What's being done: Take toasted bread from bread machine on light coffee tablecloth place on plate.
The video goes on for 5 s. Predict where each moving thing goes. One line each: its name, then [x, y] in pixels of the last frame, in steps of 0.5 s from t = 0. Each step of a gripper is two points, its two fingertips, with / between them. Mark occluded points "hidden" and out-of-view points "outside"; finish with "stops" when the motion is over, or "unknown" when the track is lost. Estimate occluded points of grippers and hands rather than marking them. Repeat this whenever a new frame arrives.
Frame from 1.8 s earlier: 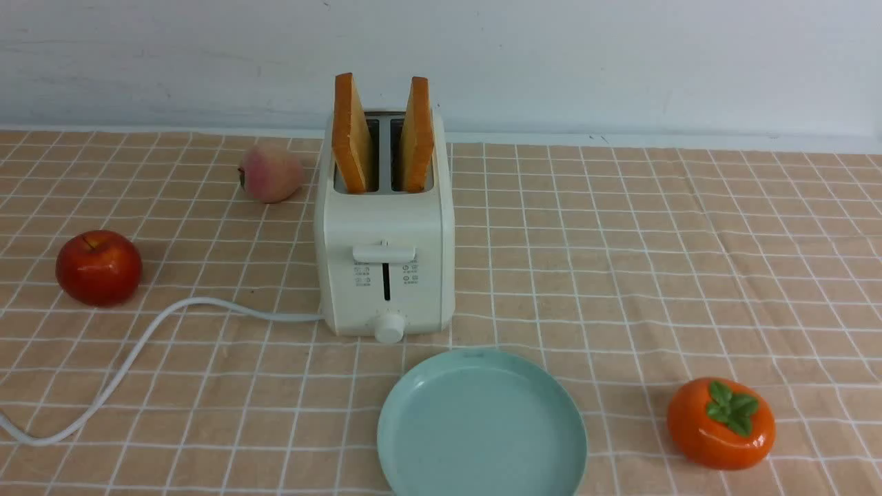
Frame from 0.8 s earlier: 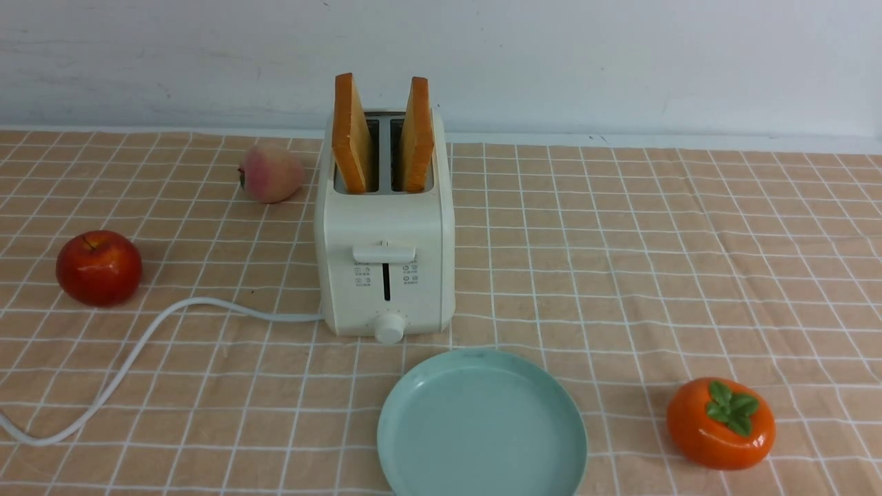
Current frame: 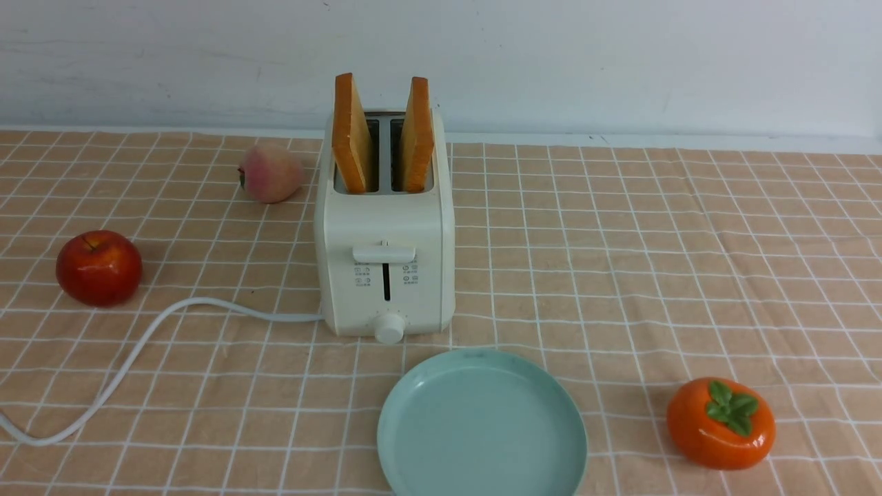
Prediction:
toasted bread slice: [419, 138] [419, 138] [419, 138] [419, 138] [419, 138] [419, 138] [419, 138] [419, 137] [418, 132] [492, 35] [591, 165]
robot's right gripper: outside outside outside outside outside [739, 136]/[769, 145] [451, 118]/[485, 121] [405, 121]/[443, 121] [409, 151]/[435, 150] outside outside

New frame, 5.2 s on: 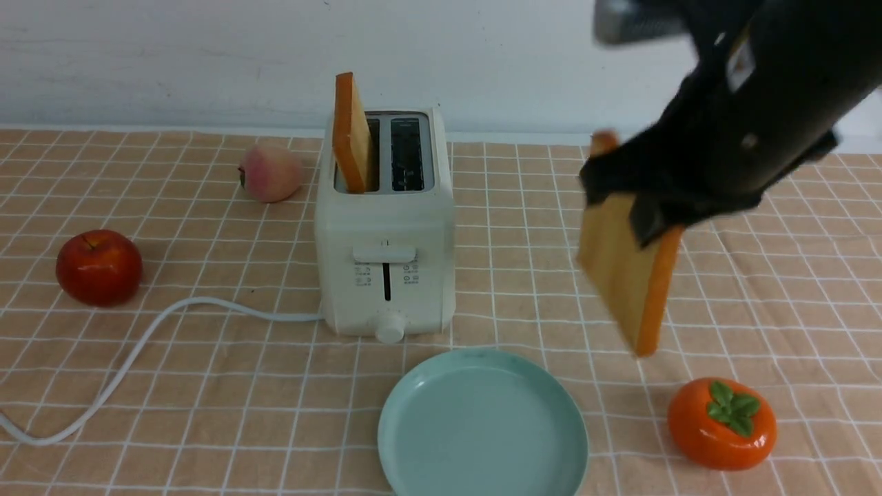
toasted bread slice: [628, 245] [456, 398] [506, 426] [495, 426] [495, 426] [495, 426] [495, 426] [495, 426] [495, 426] [493, 426] [487, 428]
toasted bread slice: [351, 136] [351, 136] [351, 136] [351, 136] [351, 136] [351, 136] [335, 110] [248, 65] [537, 371] [525, 405] [509, 424]
robot's left gripper: outside outside outside [57, 209]/[105, 193] [238, 149]/[303, 143] [328, 127]/[380, 124] [320, 76]/[330, 75] [212, 1]/[227, 1] [495, 336]/[502, 339] [462, 370]/[491, 374] [327, 289]/[398, 315]
robot's right gripper: [640, 218]/[657, 214] [467, 376]/[480, 375] [504, 354]/[563, 341] [644, 202]/[722, 185] [729, 215]/[808, 197] [757, 233]/[840, 212] [767, 238]/[852, 217] [767, 238]/[852, 217] [767, 238]/[852, 218] [766, 238]/[851, 218] [774, 232]/[851, 214]

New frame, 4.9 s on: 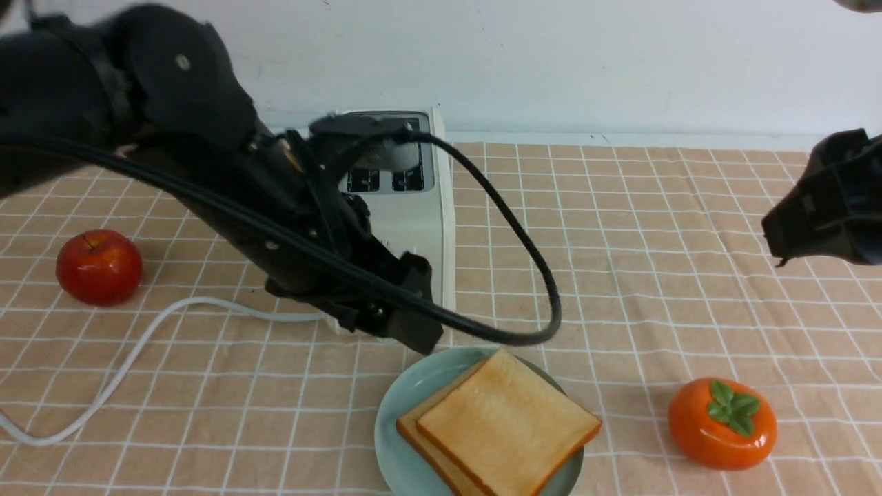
robot's left gripper: [368, 319]/[436, 345] [24, 207]/[84, 212] outside outside outside outside outside stops
robot's right gripper: [768, 238]/[851, 218] [868, 170]/[868, 170] outside outside outside outside outside outside outside outside outside

